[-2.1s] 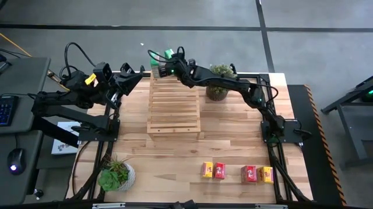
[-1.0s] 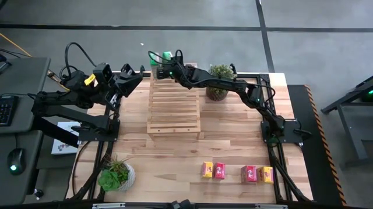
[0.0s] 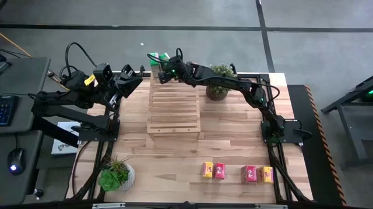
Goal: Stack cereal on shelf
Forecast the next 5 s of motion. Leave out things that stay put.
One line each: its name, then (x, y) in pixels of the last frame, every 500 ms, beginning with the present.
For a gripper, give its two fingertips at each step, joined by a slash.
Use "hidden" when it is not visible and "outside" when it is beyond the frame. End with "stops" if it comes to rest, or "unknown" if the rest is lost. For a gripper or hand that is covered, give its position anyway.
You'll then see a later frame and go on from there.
robot's left gripper: (142, 79)/(142, 79) (142, 79)/(142, 79) (142, 78)/(142, 78) (142, 78)/(142, 78) (142, 79)/(142, 79) (142, 79)/(142, 79) (143, 79)/(143, 79) (144, 80)/(144, 80) (144, 80)/(144, 80) (157, 97)/(157, 97) (163, 107)/(163, 107)
robot's right gripper: (164, 71)/(172, 69) (168, 72)/(176, 67) (180, 71)/(182, 68) (175, 64)/(175, 64) (174, 68)/(174, 68) (171, 70)/(171, 70) (174, 63)/(174, 63) (171, 57)/(171, 57) (171, 54)/(171, 54) (203, 67)/(203, 67) (211, 94)/(211, 94)

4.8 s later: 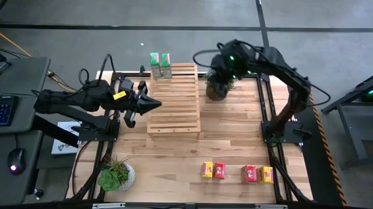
robot's left gripper: (161, 104)/(161, 104) (162, 106)/(162, 106) (163, 100)/(163, 100) (160, 101)/(160, 101) (159, 101)/(159, 101) (158, 99)/(158, 99) stops
robot's right gripper: (208, 81)/(208, 81) (220, 118)/(220, 118) (232, 156)/(232, 156) (237, 181)/(244, 181) (250, 181)/(262, 180) (250, 174)/(264, 173) (246, 172)/(260, 171) (241, 173)/(255, 173) (237, 177)/(250, 177) stops

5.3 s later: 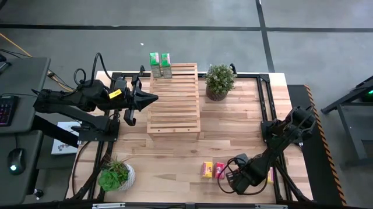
red cereal box: hidden hidden (220, 121) (174, 92) (182, 84) (181, 86) (179, 90) (174, 88) stops
robot's left gripper: (158, 97)/(158, 97) (158, 97)/(158, 97) (143, 87)/(143, 87) (123, 81)/(123, 81) (133, 87)/(133, 87) (156, 90)/(156, 90) (159, 90)/(159, 90) (155, 89)/(155, 89) (152, 88)/(152, 88) (155, 93)/(155, 93) (164, 97)/(164, 97)
robot's right gripper: (240, 179)/(248, 177) (245, 174)/(251, 172) (214, 124)/(220, 121) (174, 95)/(179, 92) (182, 87)/(188, 84) (183, 91)/(186, 86) (182, 94)/(186, 86) (179, 92)/(184, 83) (195, 98)/(197, 90) (202, 95)/(202, 95) (187, 91)/(187, 91)

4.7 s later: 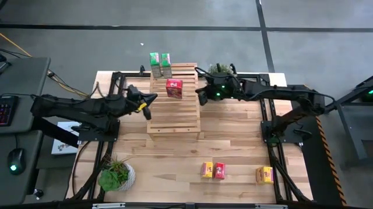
robot's left gripper: (157, 94)/(157, 94) (169, 100)/(169, 100) (172, 96)/(172, 96) (172, 93)/(172, 93) (172, 97)/(172, 97) (173, 97)/(173, 97) (171, 96)/(171, 96) (171, 94)/(171, 94) (171, 93)/(171, 93) (167, 88)/(167, 88) (166, 91)/(166, 91)
robot's right gripper: (194, 91)/(194, 91) (188, 85)/(188, 85) (185, 85)/(185, 85) (182, 88)/(182, 88) (187, 94)/(187, 94) (181, 85)/(181, 85) (180, 88)/(180, 88) (178, 94)/(178, 94) (178, 94)/(178, 94) (176, 89)/(176, 89) (175, 89)/(175, 89)

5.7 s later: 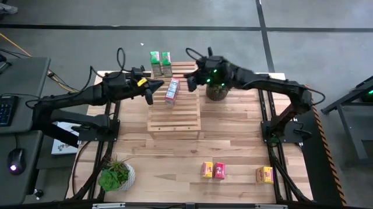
red cereal box: (173, 92) (173, 92) (173, 92) (173, 92) (173, 92) (172, 92) (171, 92) (165, 90) (152, 86) (149, 82) (155, 79)
robot's left gripper: (164, 82)/(164, 82) (174, 82)/(178, 90) (174, 80)/(179, 91) (168, 84)/(178, 91) (165, 83)/(177, 88) (167, 89)/(178, 93) (167, 90)/(177, 93) (167, 85)/(172, 88) (137, 72)/(145, 74) (151, 82)/(157, 84) (149, 77)/(155, 78)
robot's right gripper: (184, 75)/(184, 75) (207, 63)/(207, 63) (208, 64)/(208, 64) (209, 63)/(209, 63) (209, 63)/(209, 63) (209, 63)/(209, 63) (209, 63)/(209, 63) (209, 63)/(209, 63) stops

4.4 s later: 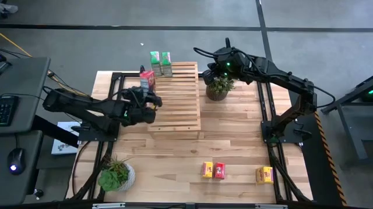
red cereal box: (147, 84) (154, 78) (155, 82) (155, 80) (157, 79) (158, 79) (157, 80) (156, 82) (155, 84) (155, 85) (155, 87)
robot's left gripper: (146, 83)/(152, 84) (152, 76)/(159, 79) (152, 81)/(159, 82) (152, 80)/(159, 81) (154, 79)/(161, 80) (156, 79)/(163, 81) (154, 79)/(161, 80) (153, 79)/(163, 81) (156, 81)/(166, 84) (153, 81)/(163, 84) (147, 77)/(157, 80)

